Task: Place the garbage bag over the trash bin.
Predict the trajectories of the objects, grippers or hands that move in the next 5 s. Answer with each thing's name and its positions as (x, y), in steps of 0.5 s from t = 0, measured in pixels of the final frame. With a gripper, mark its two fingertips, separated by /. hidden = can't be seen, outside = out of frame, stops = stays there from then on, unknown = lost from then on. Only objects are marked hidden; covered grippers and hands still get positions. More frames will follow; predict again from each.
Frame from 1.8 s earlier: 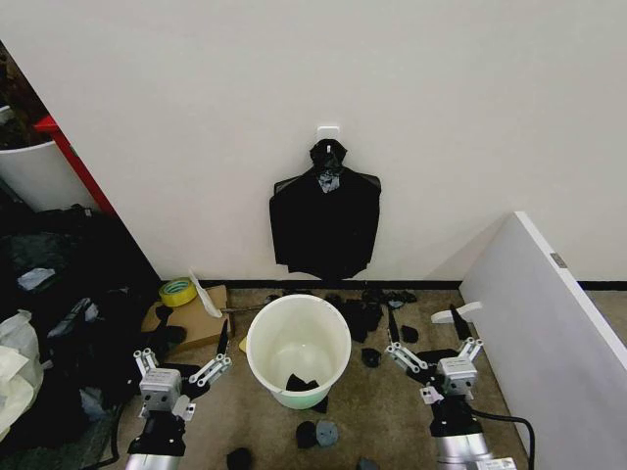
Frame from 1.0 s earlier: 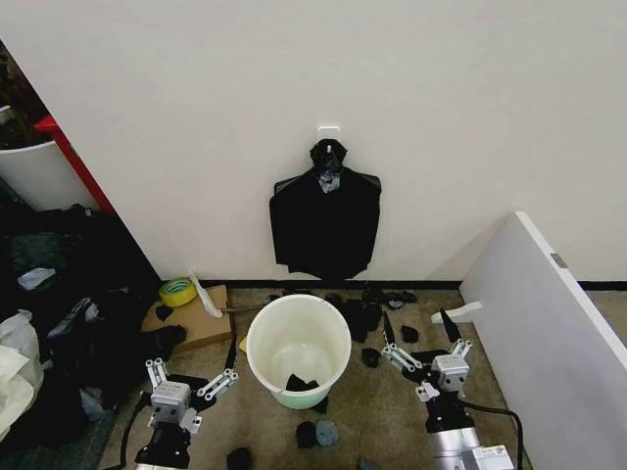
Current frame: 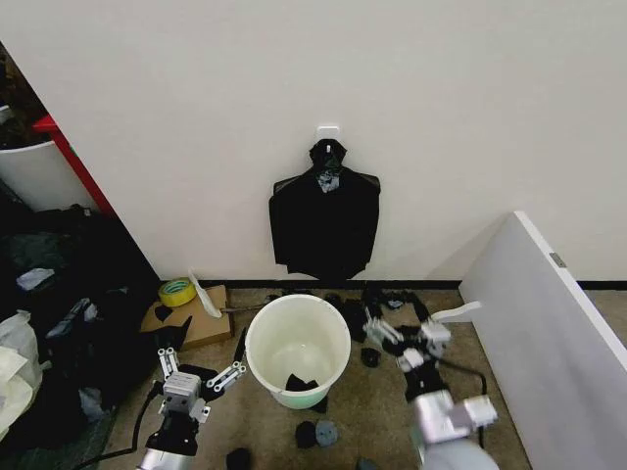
black garbage bag: (325, 217) (325, 217) (325, 217) (325, 217) (325, 217) (325, 217) (323, 216) (321, 228) (320, 237) stops
robot's left gripper: (193, 321)/(244, 332) (193, 333)/(244, 343) (190, 336)/(241, 344) (188, 341)/(240, 347) (191, 340)/(242, 346) (193, 344)/(244, 350) (195, 337)/(245, 343) (195, 331)/(245, 338) stops
robot's right gripper: (408, 291)/(368, 291) (358, 235)/(334, 226) (329, 203)/(313, 184) (332, 189)/(323, 176) (329, 184)/(327, 182) (328, 203)/(328, 203) (331, 251)/(331, 251) (326, 292)/(326, 292) (318, 327)/(317, 327) (310, 349)/(310, 349) (308, 361)/(308, 361)

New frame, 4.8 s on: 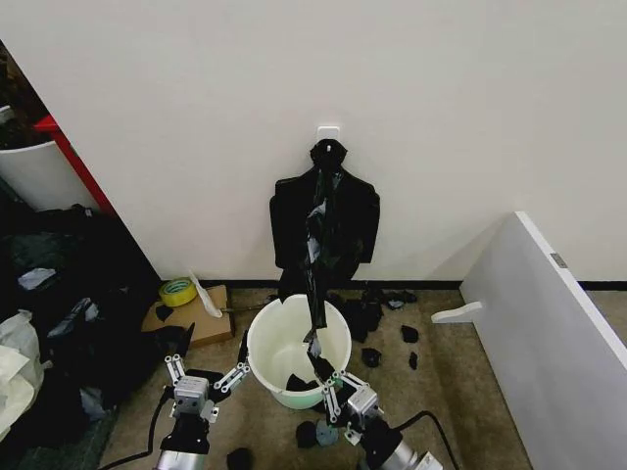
robot's left gripper: (196, 327)/(245, 334) (195, 320)/(245, 327) (221, 269)/(267, 283) (268, 242)/(306, 254) (290, 235)/(316, 241) (294, 232)/(299, 232) (291, 226)/(291, 226) (285, 229)/(285, 229) (289, 231)/(289, 231) stops
robot's right gripper: (309, 357)/(309, 357) (316, 337)/(315, 337) (329, 309)/(329, 309) (330, 304)/(330, 304) (333, 306)/(333, 306) (338, 304)/(338, 304) (365, 306)/(357, 310) (400, 281)/(366, 292) (356, 252)/(318, 270) (343, 248)/(312, 263) (352, 243)/(333, 250)

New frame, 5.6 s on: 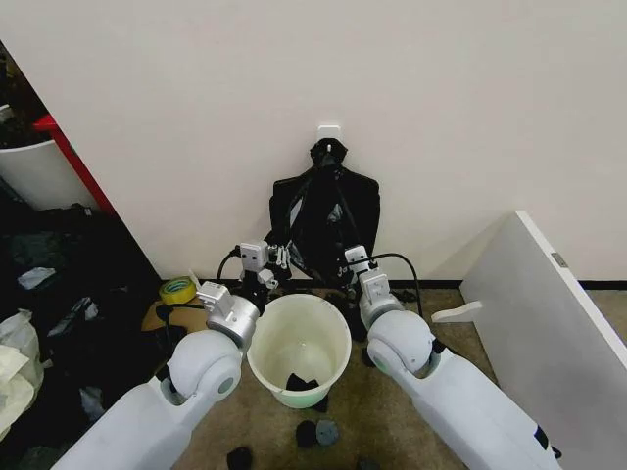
black garbage bag: (318, 232) (318, 237) (319, 246) (316, 276) (314, 300) (302, 310) (303, 329) (304, 349) (302, 359) (301, 368) (300, 367)
robot's left gripper: (291, 231)/(291, 231) (279, 231)/(279, 231) (286, 247)/(286, 247) (298, 277)/(299, 277) (289, 282)/(289, 282) (280, 287)/(280, 287) (270, 317)/(270, 317) (252, 352)/(252, 352) (226, 378)/(227, 377) (222, 389)/(222, 389) (225, 365)/(225, 365)
robot's right gripper: (343, 251)/(343, 251) (352, 239)/(352, 239) (350, 245)/(350, 245) (349, 261)/(349, 261) (341, 289)/(341, 289) (338, 298)/(338, 298) (351, 338)/(351, 338) (358, 365)/(358, 365) (357, 376)/(357, 376) (358, 387)/(357, 387) (357, 374)/(357, 374)

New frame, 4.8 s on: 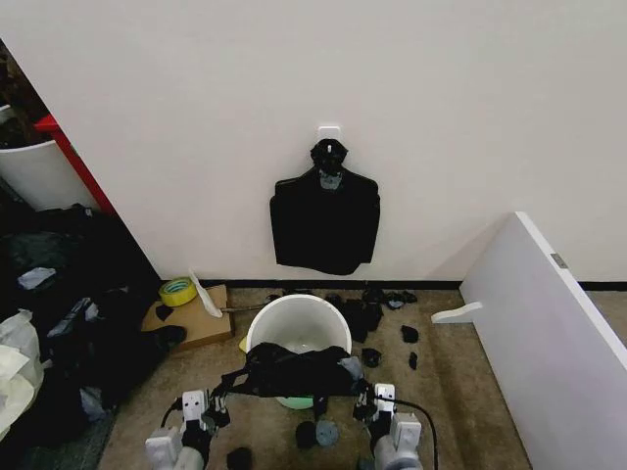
black garbage bag: (300, 373) (300, 357) (297, 367) (297, 368) (296, 368) (295, 369) (295, 369) (295, 369) (284, 372) (284, 367) (288, 358)
pale green trash bin: (299, 351) (300, 344) (299, 349) (299, 349) (299, 349) (299, 349) (299, 349) (299, 349) (293, 350) (301, 346) (313, 341)
robot's left gripper: (225, 383)/(225, 383) (225, 355)/(225, 355) (219, 372)/(228, 371) (195, 368)/(226, 365) (184, 335)/(230, 334) (182, 344)/(233, 345) (178, 354)/(231, 356) (179, 359)/(232, 359) (178, 358)/(232, 358) (177, 357)/(230, 357) (180, 348)/(232, 348)
robot's right gripper: (358, 384)/(358, 384) (357, 373)/(357, 373) (362, 390)/(352, 390) (379, 389)/(347, 393) (383, 344)/(343, 357) (364, 305)/(334, 321) (336, 294)/(313, 312) (322, 295)/(311, 309) (308, 303)/(307, 305) (326, 302)/(326, 303) (351, 309)/(350, 309)

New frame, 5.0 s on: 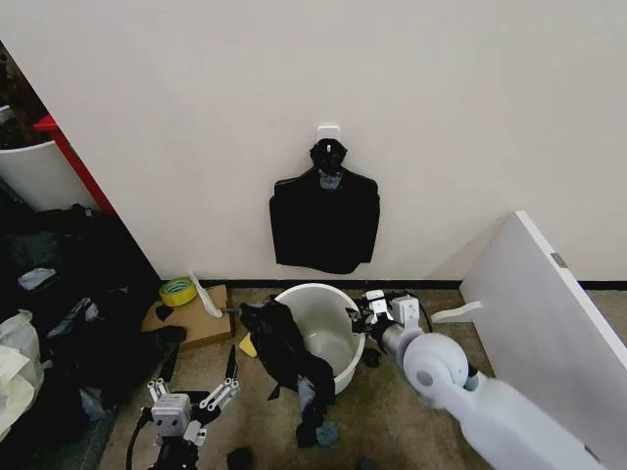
black garbage bag: (288, 358) (289, 336) (286, 345) (286, 346) (284, 343) (285, 343) (286, 343) stops
robot's left gripper: (180, 348)/(232, 348) (173, 341)/(224, 339) (170, 341)/(221, 338) (171, 341)/(222, 338) (167, 341)/(218, 338) (150, 344)/(201, 339) (160, 341)/(210, 336) (168, 339)/(217, 335) (191, 329)/(234, 329) (232, 317)/(269, 321) (256, 336)/(291, 341)
robot's right gripper: (351, 309)/(350, 309) (363, 318)/(362, 318) (355, 329)/(354, 329) (368, 334)/(360, 332) (386, 319)/(355, 318) (323, 309)/(285, 326) (304, 313)/(280, 320) (295, 321)/(291, 322) (298, 320)/(298, 320) (307, 319)/(307, 319) (312, 320)/(312, 320)

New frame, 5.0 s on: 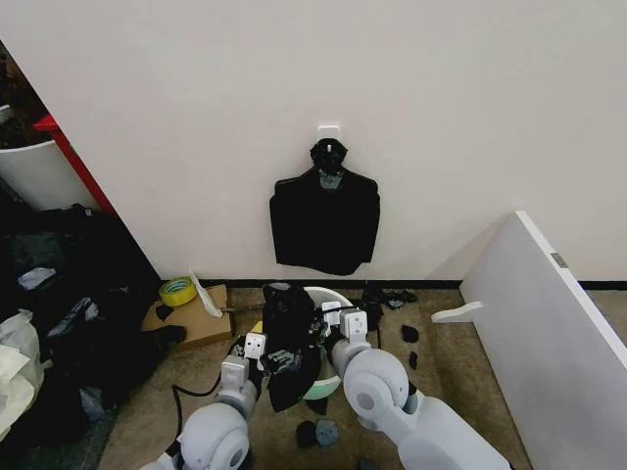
black garbage bag: (291, 343) (290, 342) (289, 341) (284, 337) (273, 325) (277, 328) (280, 332) (282, 336) (287, 333) (298, 331) (309, 332)
pale green trash bin: (312, 342) (312, 343) (312, 345) (304, 340) (286, 323) (291, 324) (297, 330) (299, 334) (303, 340) (309, 349) (315, 356)
robot's left gripper: (256, 336)/(291, 341) (259, 342)/(285, 341) (269, 339)/(275, 338) (262, 333)/(263, 333) (241, 319)/(242, 319) (243, 315)/(244, 315) (249, 316)/(250, 316) (252, 319)/(253, 319) (251, 322)/(252, 322) (259, 330)/(260, 330) (260, 322)/(261, 322)
robot's right gripper: (312, 320)/(312, 320) (311, 322)/(311, 322) (311, 323)/(311, 323) (312, 323)/(311, 323) (324, 322)/(324, 322) (324, 306)/(306, 315) (317, 300)/(292, 314) (320, 310)/(315, 312) (324, 298)/(324, 298) (349, 285)/(349, 285) (377, 293)/(377, 293)

